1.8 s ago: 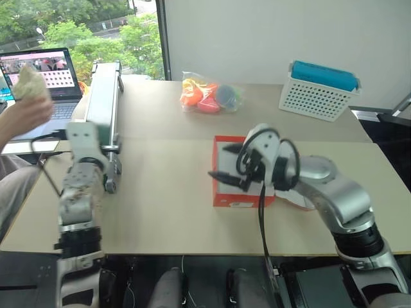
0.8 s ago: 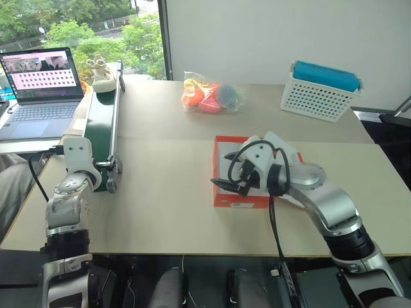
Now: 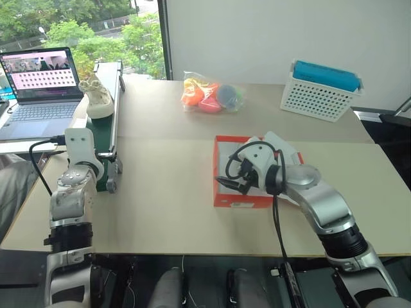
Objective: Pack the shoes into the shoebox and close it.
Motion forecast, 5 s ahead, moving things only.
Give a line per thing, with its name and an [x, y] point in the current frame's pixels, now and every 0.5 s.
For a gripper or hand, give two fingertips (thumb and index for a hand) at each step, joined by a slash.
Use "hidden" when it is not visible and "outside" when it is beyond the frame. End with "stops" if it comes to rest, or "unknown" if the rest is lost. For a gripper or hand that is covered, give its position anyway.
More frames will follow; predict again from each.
cream patterned shoe: [98, 98] [95, 116] [92, 131] [98, 132] [102, 133] [96, 142] [90, 152] [91, 159] [92, 161] [94, 160] [94, 157]
left gripper: [101, 139]/[78, 139] [98, 131]/[75, 131] [101, 133]/[78, 133] [106, 140]/[87, 136] [109, 140]/[92, 135] [125, 130]/[113, 129] [140, 111]/[132, 113] [125, 145]/[110, 144] [110, 157]/[86, 157] [110, 143]/[86, 146] [118, 142]/[94, 143]
right gripper: [215, 178]/[229, 157] [216, 176]/[230, 156] [216, 176]/[230, 155] [217, 174]/[231, 153] [218, 172]/[232, 151] [220, 167]/[237, 148] [222, 162]/[240, 146] [225, 163]/[242, 147] stops

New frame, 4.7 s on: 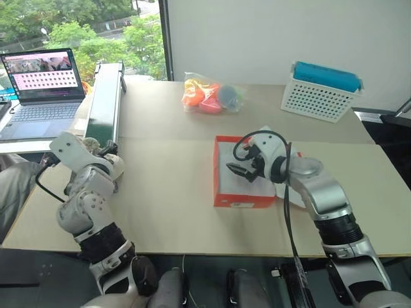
cream patterned shoe: [94, 158] [94, 156] [93, 155] [93, 154] [91, 107] [166, 112] [211, 138] [210, 139] [212, 138] [243, 152] [255, 166]
left gripper: [111, 141]/[90, 145] [118, 143]/[95, 143] [103, 146]/[92, 145] [101, 145]/[92, 145] [112, 111]/[98, 111] [179, 116]/[169, 117] [221, 140]/[211, 140] [222, 143]/[213, 143] [220, 145]/[209, 141] [216, 148]/[205, 141] [218, 150]/[208, 143]
right gripper: [225, 164]/[242, 148] [226, 163]/[242, 147] [227, 162]/[244, 146] [228, 162]/[245, 146] [229, 161]/[245, 146] [236, 118]/[257, 115] [219, 116]/[232, 125] [212, 119]/[221, 126] [214, 120]/[222, 126] [244, 135]/[251, 132] [252, 153]/[258, 149]

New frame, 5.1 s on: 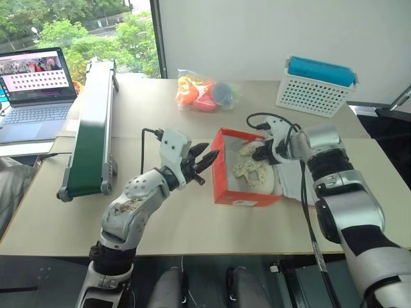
cream patterned shoe: [256, 168] [252, 169] [249, 171] stops
cream patterned shoe: hidden hidden hidden hidden [97, 71] [94, 85] [92, 101] [88, 119] [86, 133] [87, 137] [88, 142]
left gripper: [219, 150]/[209, 143] [182, 145]/[169, 140] [134, 138]/[118, 136] [102, 137]/[81, 137] [100, 141]/[79, 141] [101, 142]/[80, 142] [100, 143]/[79, 143] [94, 145]/[72, 145] [91, 146]/[69, 146] [94, 149]/[73, 148] [98, 152]/[78, 150]
right gripper: [252, 157]/[258, 153] [238, 158]/[248, 149] [224, 161]/[239, 145] [213, 166]/[230, 146] [211, 163]/[229, 144] [208, 164]/[226, 146] [206, 165]/[224, 147] [208, 166]/[226, 148] [210, 165]/[229, 147] [211, 163]/[230, 146] [213, 161]/[232, 145]
human hand: outside outside outside [15, 79]/[24, 83] [69, 78]/[75, 62] outside outside outside outside outside outside

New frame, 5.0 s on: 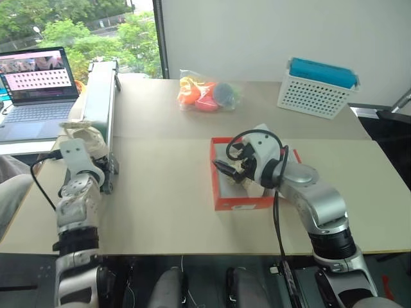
cream patterned shoe: [88, 142] [88, 157] [82, 159] [69, 155] [66, 157] [63, 158] [133, 137] [192, 122] [203, 128] [210, 130] [234, 136]
left gripper: [98, 152]/[78, 150] [103, 165]/[79, 162] [98, 163]/[78, 161] [81, 157]/[66, 155] [78, 158]/[65, 157] [76, 158]/[65, 158] [134, 147]/[131, 157] [181, 139]/[186, 157] [188, 144]/[194, 161] [185, 149]/[196, 165] [183, 173]/[196, 187]
right gripper: [213, 161]/[232, 145] [213, 162]/[232, 146] [211, 162]/[229, 147] [210, 162]/[229, 147] [210, 162]/[230, 146] [211, 161]/[231, 146] [210, 131]/[224, 134] [210, 107]/[218, 121] [211, 105]/[213, 113] [215, 114]/[219, 119] [241, 122]/[245, 126]

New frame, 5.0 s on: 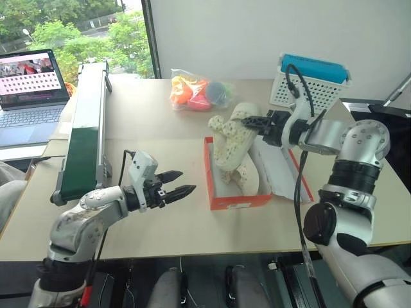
cream patterned shoe: [242, 171] [245, 171] [248, 171] [251, 172] [254, 173] [255, 173] [257, 173] [259, 173] [258, 173] [259, 172] [256, 169]
cream patterned shoe: [234, 136] [234, 151] [236, 164] [237, 170] [236, 174] [235, 174] [237, 172] stops
red shoebox with hinged lid: [239, 173] [240, 173] [242, 173] [242, 174] [243, 176] [243, 176] [246, 175] stops
left gripper: [183, 173]/[196, 187] [187, 175]/[199, 189] [190, 177]/[202, 191] [191, 179]/[204, 194] [191, 180]/[203, 195] [189, 180]/[202, 195] [191, 180]/[204, 196] [195, 180]/[207, 196] [202, 180]/[213, 197] [205, 179]/[215, 196] [205, 178]/[216, 195]
right gripper: [241, 122]/[245, 126] [237, 138]/[243, 141] [237, 153]/[243, 153] [234, 159]/[240, 158] [228, 164]/[235, 162] [226, 165]/[233, 162] [237, 159]/[250, 148] [272, 148]/[283, 146] [309, 198]/[315, 196] [308, 200]/[313, 189] [303, 190]/[311, 178]

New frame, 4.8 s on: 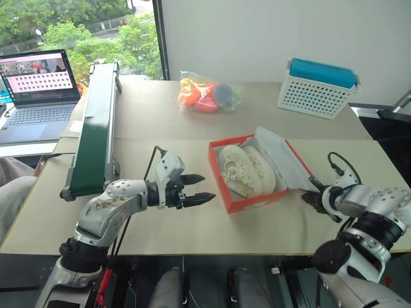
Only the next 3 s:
left gripper: [205, 178]/[216, 195] [204, 178]/[215, 195] [204, 176]/[214, 193] [204, 174]/[214, 191] [200, 173]/[212, 188] [191, 161]/[205, 173] [152, 149]/[140, 159]
right gripper: [301, 196]/[310, 178] [305, 182]/[313, 176] [270, 165]/[280, 161] [241, 151]/[251, 150] [230, 160]/[238, 153] [231, 155]/[239, 150] [318, 170]/[331, 155]

